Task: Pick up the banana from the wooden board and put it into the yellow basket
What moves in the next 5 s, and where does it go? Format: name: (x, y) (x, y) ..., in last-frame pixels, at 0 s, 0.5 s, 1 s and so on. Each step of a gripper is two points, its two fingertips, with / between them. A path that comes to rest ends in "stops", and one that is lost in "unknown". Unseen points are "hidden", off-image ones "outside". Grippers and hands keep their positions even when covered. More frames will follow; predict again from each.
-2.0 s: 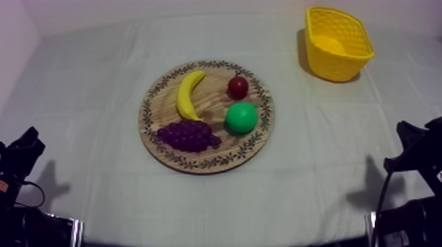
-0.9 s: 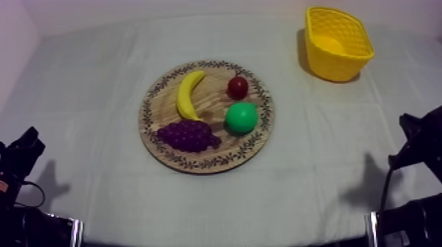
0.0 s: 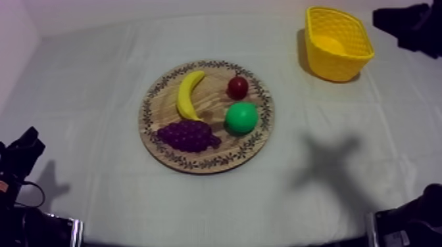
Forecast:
yellow banana: (186, 95) (186, 95) (186, 95) (186, 95) (186, 95) (186, 95) (186, 95) (186, 95) (186, 95) (185, 96) (196, 68)
robot's right gripper: (372, 18)/(373, 18) (305, 1)/(306, 1) (237, 6)/(239, 6) (202, 54)/(204, 54) (186, 68)/(198, 67) (170, 54)/(207, 53) (174, 72)/(208, 69) (173, 80)/(203, 76) (172, 99)/(199, 93) (174, 94)/(191, 89) (179, 71)/(196, 66)

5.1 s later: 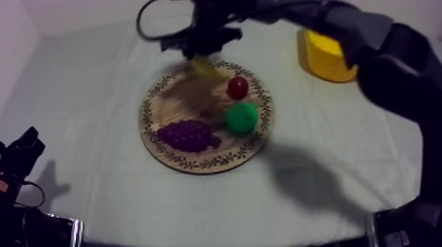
yellow banana: (199, 61) (277, 22) (332, 24) (348, 30) (345, 36) hidden hidden hidden hidden hidden hidden
robot's right gripper: (189, 55)/(206, 51) (270, 6)/(285, 5) (320, 23)/(335, 23) (337, 27)/(350, 28) (333, 29)/(347, 31) (328, 35)/(346, 40) (363, 29)/(364, 30) (402, 47)/(403, 47) (409, 110)/(409, 110) (403, 126)/(404, 126) (404, 125)/(404, 125)

